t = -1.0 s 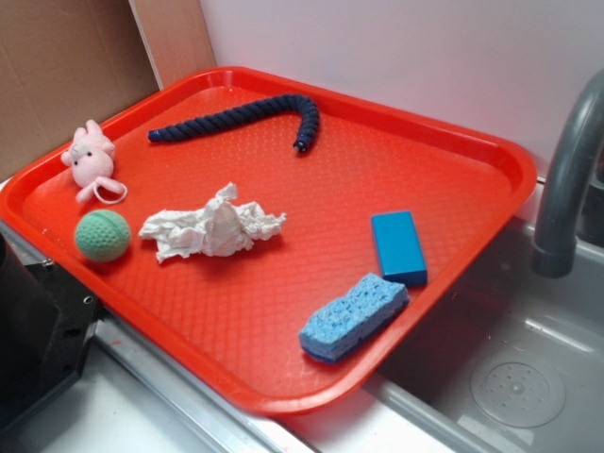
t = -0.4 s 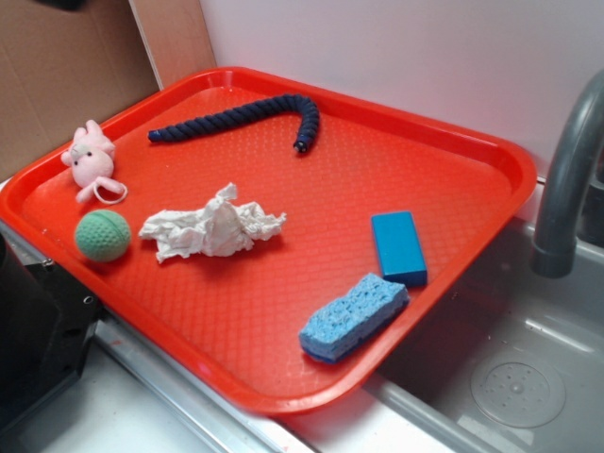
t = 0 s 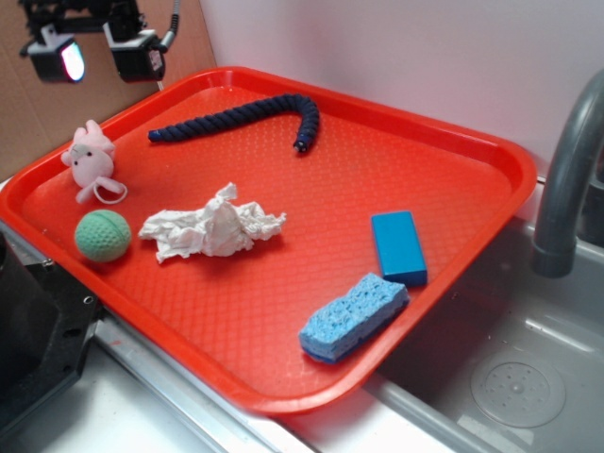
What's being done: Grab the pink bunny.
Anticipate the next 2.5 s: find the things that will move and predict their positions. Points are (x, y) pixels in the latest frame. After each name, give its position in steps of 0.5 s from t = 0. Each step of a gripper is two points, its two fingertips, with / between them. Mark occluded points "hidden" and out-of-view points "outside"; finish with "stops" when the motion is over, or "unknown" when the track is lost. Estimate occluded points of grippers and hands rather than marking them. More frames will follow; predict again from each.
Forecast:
pink plush bunny: (92, 161) (92, 161) (96, 160) (104, 150) (96, 121) (98, 26)
robot's right gripper: (77, 83)/(143, 79) (48, 139)/(109, 107) (101, 160)/(161, 141) (106, 164)/(142, 159) (94, 102)/(117, 101) (108, 11)/(125, 13)

